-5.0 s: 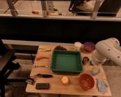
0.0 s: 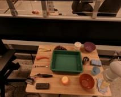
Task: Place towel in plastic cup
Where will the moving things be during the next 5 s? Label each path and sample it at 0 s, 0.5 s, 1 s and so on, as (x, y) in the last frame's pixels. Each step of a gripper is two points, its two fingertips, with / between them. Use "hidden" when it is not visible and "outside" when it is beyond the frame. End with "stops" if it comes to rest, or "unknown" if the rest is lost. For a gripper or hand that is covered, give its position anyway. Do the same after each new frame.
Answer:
robot's right gripper: (102, 87)/(102, 73) (103, 89)/(103, 75) (106, 94)/(105, 79) (103, 95)/(102, 81) (102, 95)/(102, 83) (102, 90)/(102, 85) (102, 84)/(102, 83) (104, 82)/(104, 79) (104, 88)/(104, 77) (105, 91)/(104, 78) (105, 92)/(104, 78)

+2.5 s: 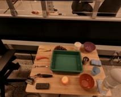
robot's right gripper: (102, 90)/(102, 85) (102, 84)/(102, 83) (104, 82)/(104, 79) (104, 88)/(104, 77) (105, 91)/(104, 78) (105, 92)/(104, 78) (105, 92)/(104, 78) (105, 94)/(103, 80) (105, 94)/(103, 81) (105, 93)/(102, 82) (104, 89)/(103, 86)

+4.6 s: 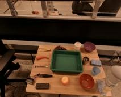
crumpled blue paper towel: (102, 87) (101, 88) (103, 87) (104, 83) (102, 80) (99, 76) (96, 72) (96, 71) (96, 70) (96, 70) (96, 69)
robot's right gripper: (105, 93)/(102, 83) (104, 88)/(104, 87) (106, 86)/(106, 85) (108, 82)/(108, 81) (106, 79)/(106, 78) (101, 75)/(101, 74) (98, 72)/(98, 71) (98, 71)/(98, 70) (98, 69)/(98, 69) (98, 68)/(98, 67) (98, 67)/(98, 66)

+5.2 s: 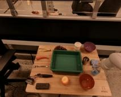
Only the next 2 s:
robot's right gripper: (98, 67)/(98, 66) (98, 70)/(97, 63) (99, 73)/(97, 60) (99, 73)/(97, 60) (99, 73)/(98, 59)

